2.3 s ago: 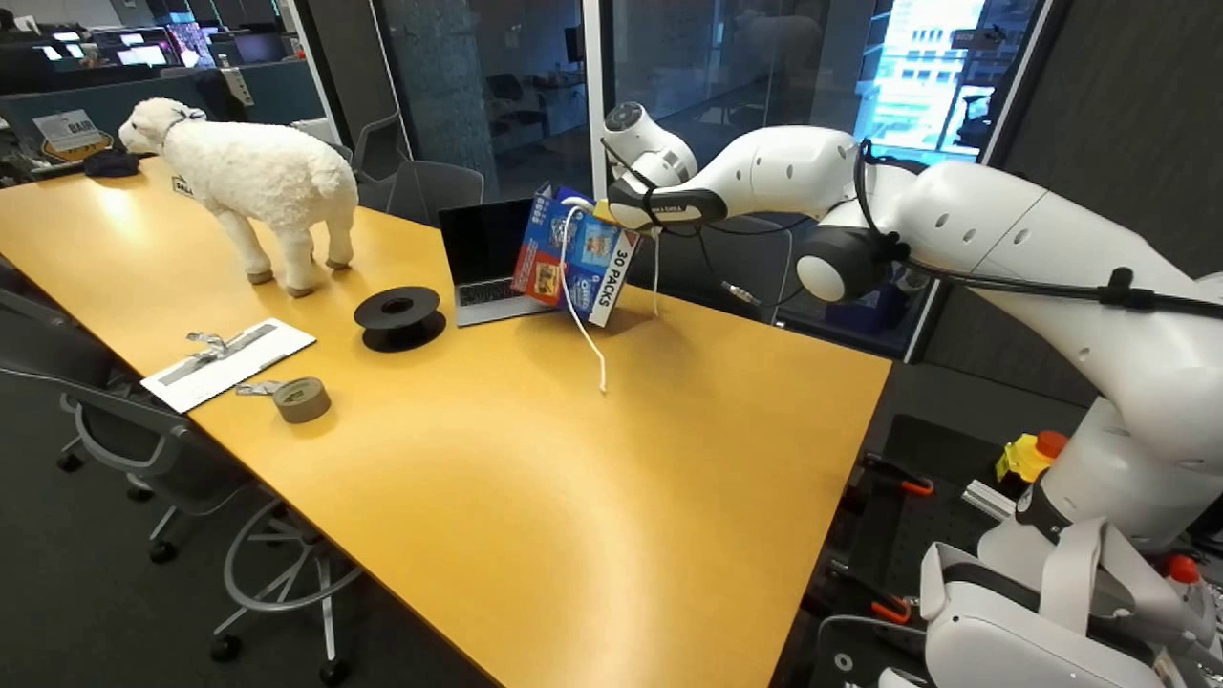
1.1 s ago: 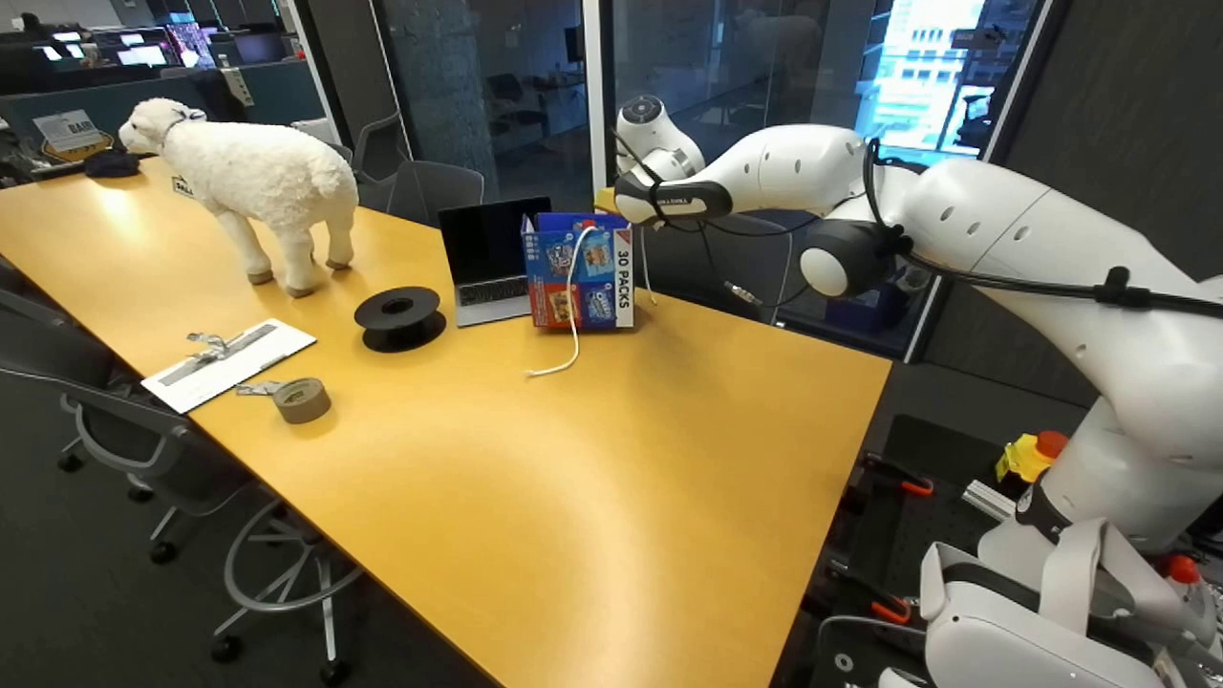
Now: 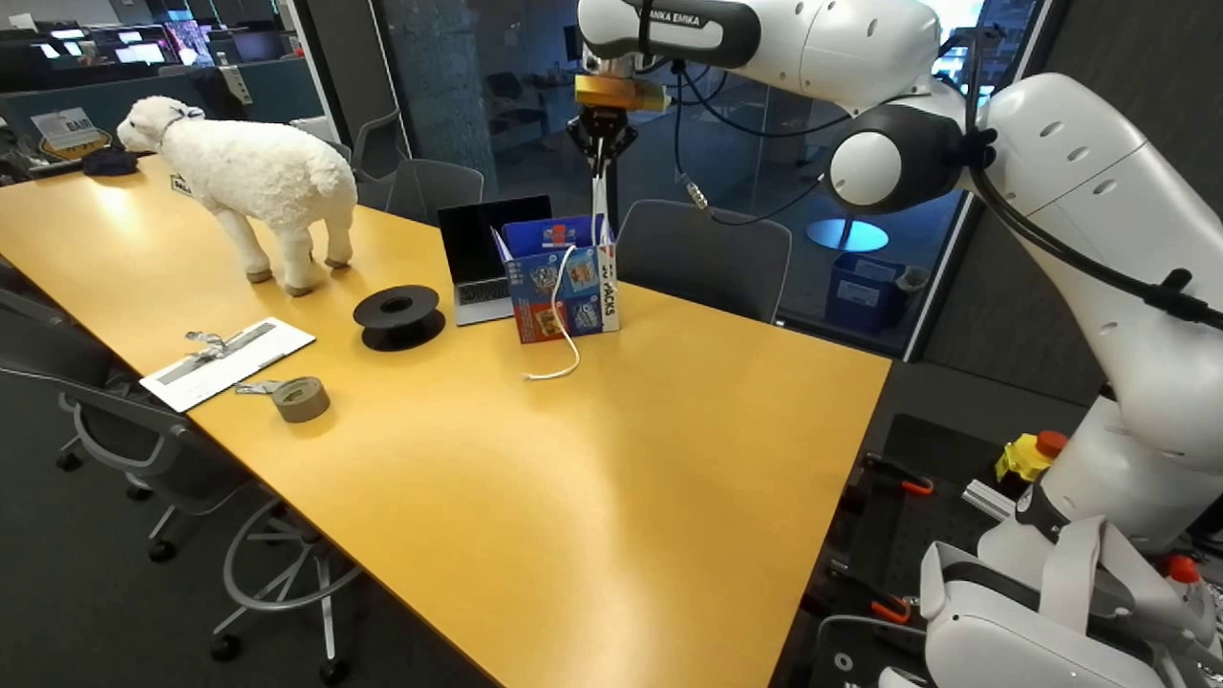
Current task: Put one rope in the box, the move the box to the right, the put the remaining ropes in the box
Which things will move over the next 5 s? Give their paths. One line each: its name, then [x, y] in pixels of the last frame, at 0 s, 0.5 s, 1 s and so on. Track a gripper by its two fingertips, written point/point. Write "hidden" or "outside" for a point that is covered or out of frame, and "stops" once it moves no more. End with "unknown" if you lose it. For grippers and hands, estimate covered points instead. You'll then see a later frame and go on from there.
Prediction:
white rope: [598, 203] [602, 195] [591, 185] [581, 176] [577, 180] [574, 211] [571, 229] hidden hidden hidden hidden
gripper: [601, 176]/[598, 176] [605, 144]/[602, 144] [598, 133]/[595, 132] [584, 104]/[581, 103] [570, 117]/[567, 116] [566, 181]/[563, 180] [577, 223]/[562, 222] [589, 233]/[551, 234] [583, 254]/[542, 256] [578, 287]/[536, 291] [580, 327]/[539, 334]

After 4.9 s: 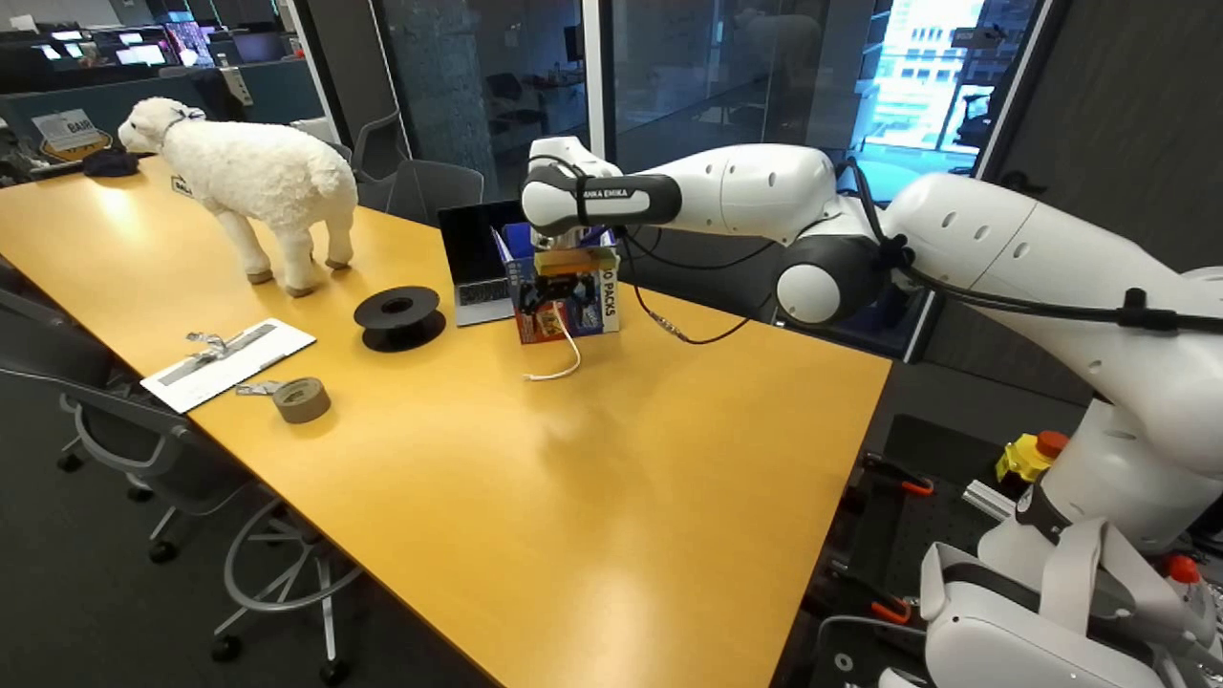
white rope: [562, 321] [564, 322] [566, 323] [568, 323] [568, 323] [569, 323] [573, 323] [570, 308] [567, 290] [563, 271] [561, 244]
gripper: [579, 324]/[538, 330] [592, 357]/[552, 365] [607, 368]/[568, 374] [610, 352]/[571, 355] [615, 358]/[576, 360] [614, 362]/[576, 364] [603, 362]/[587, 363] [597, 362]/[595, 362] [593, 335]/[591, 335] [587, 250]/[585, 249] [581, 183]/[579, 183]

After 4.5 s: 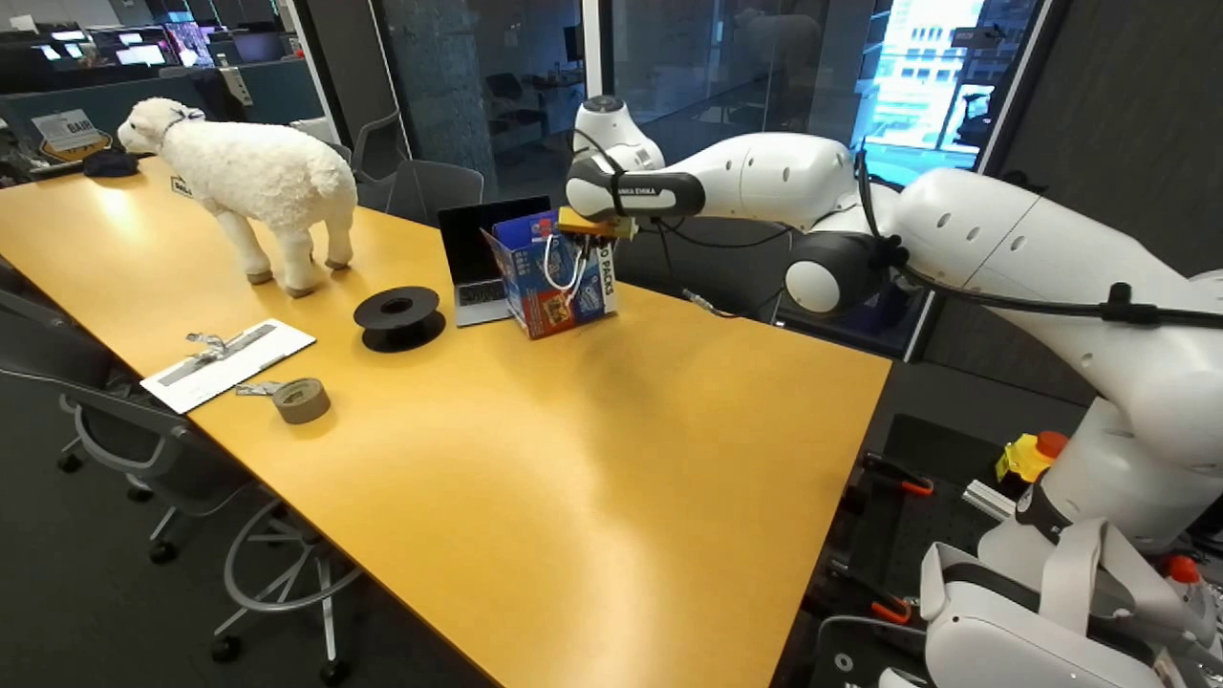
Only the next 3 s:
white rope: [564, 273] [561, 246] [558, 218] [558, 224] hidden hidden hidden
gripper: [588, 255]/[585, 255] [582, 186]/[580, 186] [576, 170]/[574, 169] [568, 204]/[566, 203] [572, 224]/[561, 221] [591, 233]/[558, 230] [632, 194]/[593, 195]

